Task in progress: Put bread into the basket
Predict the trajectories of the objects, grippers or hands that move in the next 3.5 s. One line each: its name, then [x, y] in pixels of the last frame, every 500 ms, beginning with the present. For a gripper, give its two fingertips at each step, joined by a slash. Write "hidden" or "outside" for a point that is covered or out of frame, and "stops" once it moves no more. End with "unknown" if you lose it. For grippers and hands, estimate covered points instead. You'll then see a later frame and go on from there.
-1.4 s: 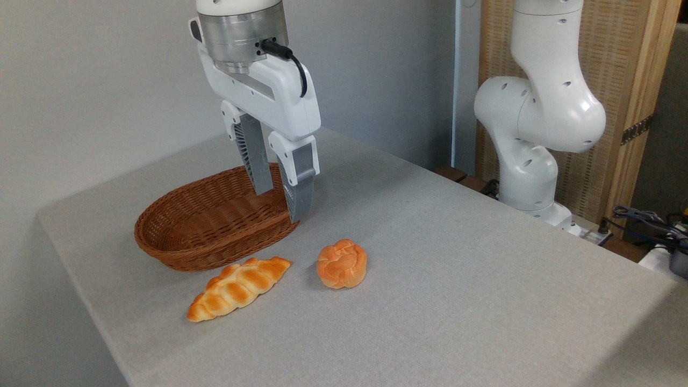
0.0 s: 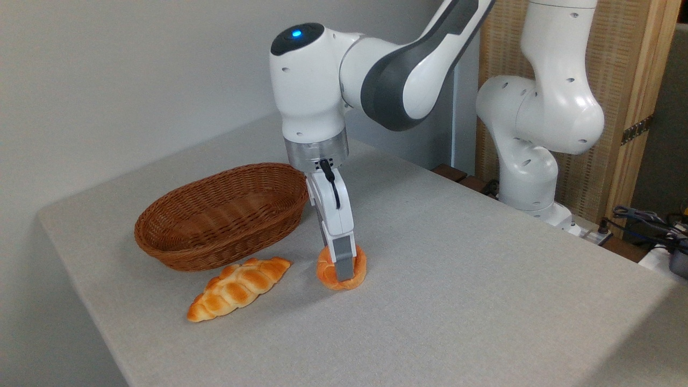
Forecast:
round bread roll: [342, 267] [327, 248] [294, 227] [209, 206] [207, 217] [206, 227] stops
robot gripper: [339, 260]/[345, 279] [323, 238]/[330, 258] [288, 216]/[297, 235] [197, 195]/[214, 211] [184, 189]/[210, 210] [171, 182]/[205, 209] [214, 182]/[249, 207] [247, 183]/[283, 206]

